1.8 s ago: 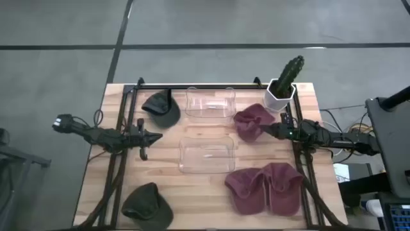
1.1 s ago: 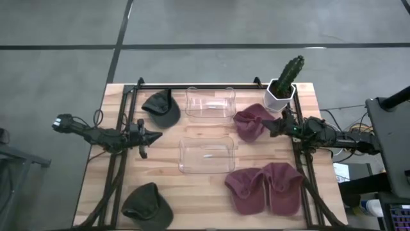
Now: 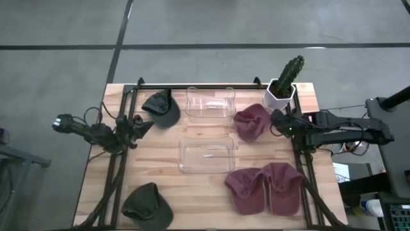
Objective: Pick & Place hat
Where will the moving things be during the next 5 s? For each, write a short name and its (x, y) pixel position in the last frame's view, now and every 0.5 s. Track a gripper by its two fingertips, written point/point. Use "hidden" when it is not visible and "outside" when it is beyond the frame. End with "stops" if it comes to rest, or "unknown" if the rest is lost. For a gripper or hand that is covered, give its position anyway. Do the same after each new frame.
maroon cap: (253, 122) (253, 122) (253, 122) (251, 120) (248, 116) (244, 105) (231, 105) (206, 119) (199, 135) (205, 150) (208, 157)
robot's left gripper: (154, 123)/(154, 123) (154, 123)/(154, 123) (154, 123)/(154, 123) (154, 123)/(154, 123) (154, 123)/(154, 123) (154, 123)/(154, 123) (152, 116)/(152, 116) (150, 113)/(148, 113) stops
robot's right gripper: (271, 124)/(276, 129) (268, 126)/(272, 130) (264, 126)/(267, 129) (265, 125)/(265, 126) (262, 116)/(262, 117) (264, 108)/(264, 108) (247, 97)/(247, 97) (217, 114)/(217, 114) (206, 124)/(206, 124) (207, 136)/(207, 136) (203, 145)/(203, 145)

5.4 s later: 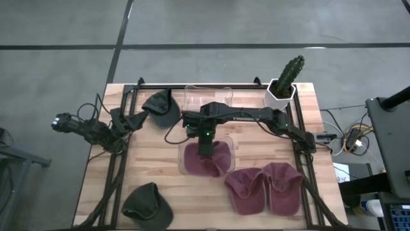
robot's left gripper: (150, 112)/(147, 113) (150, 112)/(147, 113) (150, 112)/(148, 113) (150, 112)/(148, 113) (150, 113)/(148, 113) (155, 122)/(152, 122) (157, 124)/(153, 124) stops
robot's right gripper: (203, 146)/(203, 145) (202, 149)/(203, 141) (202, 151)/(206, 142) (211, 171)/(216, 161) (223, 189)/(231, 181) (238, 202)/(249, 199) (253, 202)/(264, 201) (257, 195)/(268, 194) (255, 196)/(265, 195) (257, 196)/(261, 195) (259, 198)/(259, 198)

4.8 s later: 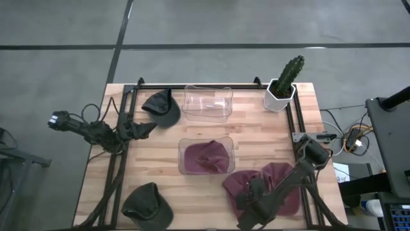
maroon cap: (245, 193) (246, 193) (234, 178) (212, 136) (193, 98) (189, 92) (187, 93) (184, 92) (183, 91) (183, 96) (174, 99)
robot's left gripper: (158, 125)/(155, 125) (158, 125)/(155, 125) (158, 125)/(155, 125) (157, 123)/(153, 123) (161, 119)/(159, 120) (166, 114)/(166, 118) (167, 112)/(168, 116) (163, 108)/(165, 113) (164, 110)/(164, 111) (158, 111)/(158, 111) (150, 110)/(150, 110)
robot's right gripper: (258, 196)/(258, 196) (262, 196)/(262, 196) (253, 181)/(253, 181) (229, 143)/(229, 143) (207, 109)/(207, 109) (202, 103)/(203, 103) (201, 104)/(202, 104) (199, 104)/(199, 104) (197, 104)/(198, 105) (190, 113)/(195, 112) (187, 146)/(194, 139)

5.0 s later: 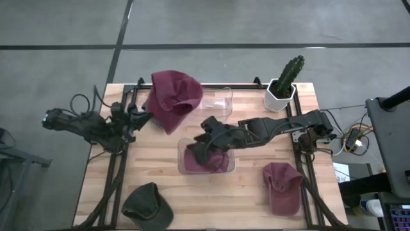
maroon cap: (174, 99) (174, 128) (192, 147) (204, 153) stops
robot's left gripper: (150, 110)/(150, 110) (153, 132)/(153, 133) (167, 145)/(167, 145) (185, 151)/(185, 151) (188, 151)/(188, 151) (186, 142)/(187, 144) (181, 130)/(181, 132) (177, 127)/(175, 128) stops
robot's right gripper: (187, 146)/(194, 139) (229, 143)/(233, 141) (233, 126)/(233, 126) (232, 125)/(232, 125) (230, 124)/(230, 124) (228, 123)/(228, 123) (235, 147)/(238, 145) (251, 177)/(260, 175) (263, 196)/(271, 196) (265, 194)/(273, 193) (265, 196)/(266, 196)

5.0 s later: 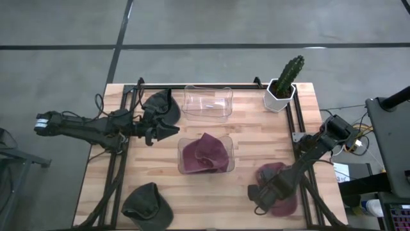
maroon cap: (278, 188) (263, 184) (245, 175) (231, 139) (222, 99) (207, 98) (203, 104) (204, 114) (203, 113) (201, 123) (200, 141)
robot's left gripper: (178, 127)/(177, 129) (178, 127)/(177, 129) (176, 124)/(175, 127) (172, 118)/(170, 123) (175, 117)/(175, 123) (179, 111)/(180, 117) (180, 111)/(180, 114) (179, 110)/(179, 110) (176, 107)/(176, 107) (178, 120)/(178, 120) (180, 134)/(180, 134)
robot's right gripper: (265, 196)/(266, 196) (256, 192)/(257, 192) (240, 181)/(241, 182) (230, 146)/(230, 146) (219, 109)/(219, 109) (204, 105)/(204, 105) (200, 107)/(200, 108) (194, 110)/(199, 112) (180, 139)/(186, 138) (187, 160)/(185, 150) (192, 140)/(191, 127)

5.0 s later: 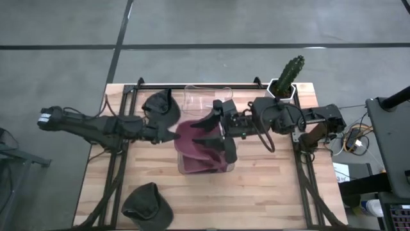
maroon cap: (200, 141) (203, 151) (205, 155) stops
robot's left gripper: (180, 134)/(180, 134) (184, 147)/(184, 147) (189, 155)/(190, 155) (189, 155)/(191, 155) (183, 150)/(187, 152) (169, 135)/(173, 135) (157, 119)/(162, 118) (155, 123)/(159, 119) (155, 124)/(159, 119) (154, 121)/(157, 117) (157, 117)/(157, 117)
robot's right gripper: (192, 140)/(191, 127) (192, 142)/(191, 128) (192, 143)/(191, 130) (193, 144)/(191, 131) (193, 146)/(192, 133) (194, 146)/(193, 133) (194, 147)/(193, 134) (194, 149)/(193, 136) (193, 141)/(192, 129) (192, 138)/(192, 126) (192, 134)/(192, 122)

